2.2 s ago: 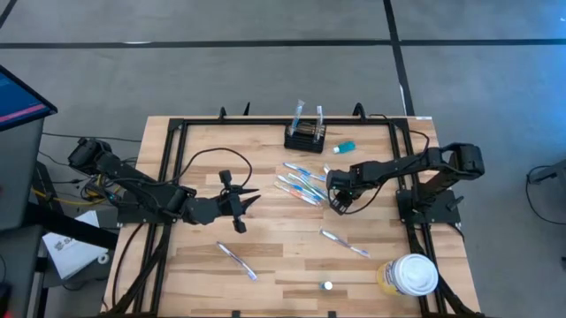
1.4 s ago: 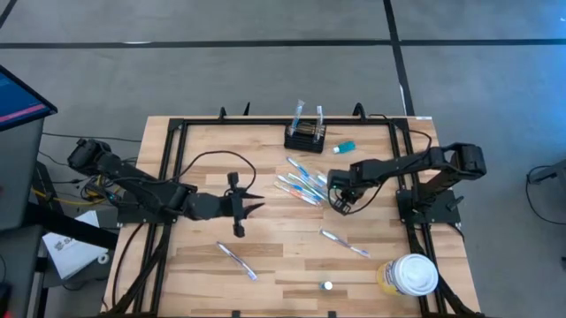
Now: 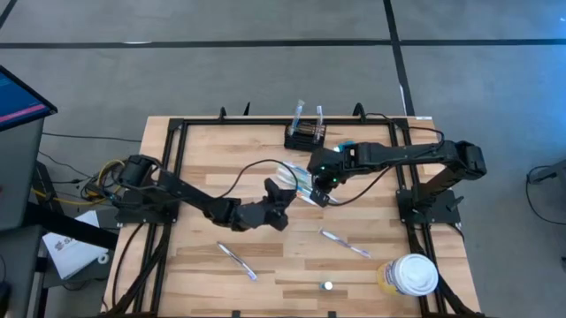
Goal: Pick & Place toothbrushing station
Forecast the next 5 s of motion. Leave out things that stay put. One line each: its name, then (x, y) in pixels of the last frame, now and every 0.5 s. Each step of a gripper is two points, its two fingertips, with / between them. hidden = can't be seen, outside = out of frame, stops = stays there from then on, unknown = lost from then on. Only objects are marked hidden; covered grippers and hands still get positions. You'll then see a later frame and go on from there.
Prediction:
pale wrapped toothbrush: (300, 179) (292, 180) (289, 182) (287, 183) (285, 184) (283, 182) (286, 181) (283, 180) (268, 180) (256, 180) (256, 180)
robot's left gripper: (296, 190)/(296, 194) (299, 186)/(298, 192) (300, 180)/(299, 185) (299, 183)/(299, 184) (298, 182)/(298, 183) (296, 177)/(296, 178) (297, 173)/(297, 173) (289, 174)/(289, 175) (268, 178)/(268, 179) (260, 182)/(260, 183) (260, 182)/(260, 183)
robot's right gripper: (313, 187)/(313, 187) (307, 188)/(307, 188) (303, 188)/(303, 188) (303, 188)/(303, 188) (301, 189)/(301, 188) (298, 189)/(299, 184) (299, 192)/(300, 187) (300, 197)/(300, 191) (283, 185)/(284, 179) (268, 186)/(268, 180) (263, 183)/(263, 177)

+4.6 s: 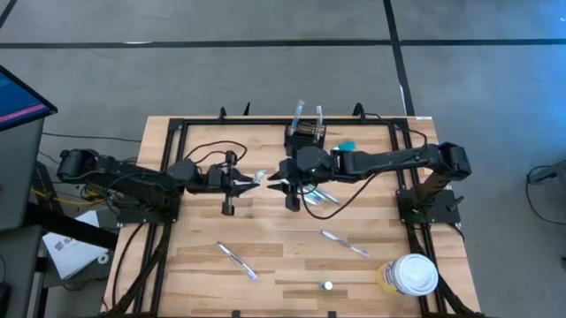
pale wrapped toothbrush: (256, 180) (256, 180) (256, 180) (256, 180) (257, 180) (258, 180) (258, 179) (266, 172) (281, 155) (309, 137) (321, 122)
robot's right gripper: (268, 185)/(268, 179) (262, 182)/(262, 176) (263, 182)/(263, 176) (260, 181)/(260, 174) (257, 181)/(257, 174) (254, 181)/(254, 175) (256, 179)/(256, 178) (265, 170)/(265, 170) (281, 153)/(281, 153) (311, 132)/(311, 132) (322, 114)/(322, 113)

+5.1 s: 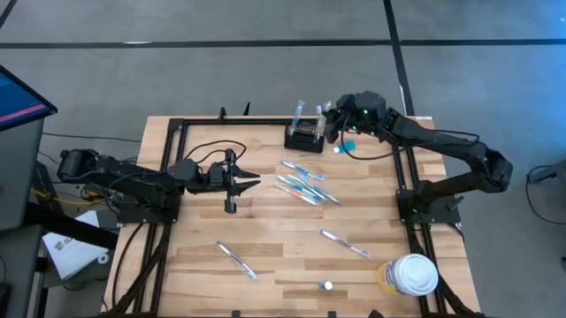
robot's right gripper: (323, 112)/(324, 111) (327, 108)/(327, 108) (327, 112)/(328, 112) (326, 113)/(327, 113) (318, 122)/(319, 121) (315, 125)/(316, 124) (314, 126)/(316, 124) (313, 127)/(317, 123) (312, 125)/(316, 120) (312, 123)/(317, 118) (311, 116)/(316, 111)

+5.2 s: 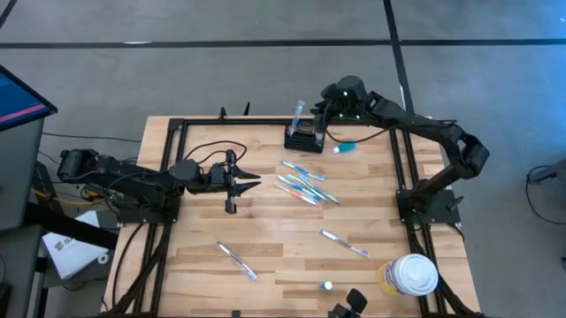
robot's right gripper: (311, 110)/(315, 106) (308, 124)/(312, 120) (314, 152)/(317, 147) (322, 172)/(324, 166) (322, 178)/(324, 173) (316, 175)/(318, 169) (312, 176)/(314, 170) (312, 175)/(314, 170) (311, 176)/(313, 171) stops

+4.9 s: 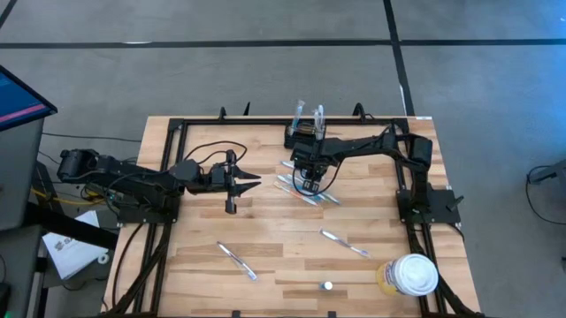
blue wrapped toothbrush: (303, 170) (304, 171) (300, 171) (285, 169) (270, 166) (255, 170) (249, 170) (250, 171) (254, 172) stops
robot's right gripper: (312, 175)/(313, 173) (314, 174)/(314, 174) (314, 173)/(314, 173) (295, 173)/(295, 173) (284, 174)/(284, 174) (270, 178)/(270, 178) (267, 180)/(267, 180) (263, 180)/(263, 180) (263, 184)/(263, 184) (262, 187)/(262, 187) (261, 188)/(261, 188)

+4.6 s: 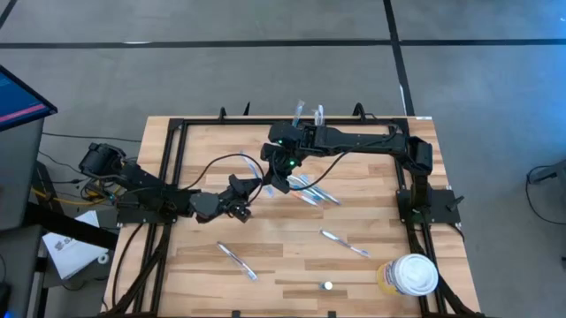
blue wrapped toothbrush: (256, 173) (257, 173) (257, 173) (257, 173) (257, 171) (257, 170) (260, 163) (279, 134) (289, 117) (290, 112) (289, 110)
robot's left gripper: (262, 178)/(262, 179) (261, 177)/(261, 177) (262, 179)/(262, 179) (260, 177)/(260, 177) (258, 173)/(258, 173) (255, 176)/(255, 176) (263, 160)/(263, 161) (280, 130)/(280, 131) (291, 113)/(291, 113) (290, 109)/(290, 109) (289, 106)/(289, 106)
robot's right gripper: (262, 187)/(262, 187) (260, 188)/(260, 188) (265, 189)/(265, 188) (273, 181)/(273, 177) (286, 170)/(287, 165) (311, 171)/(312, 166) (328, 176)/(329, 171) stops

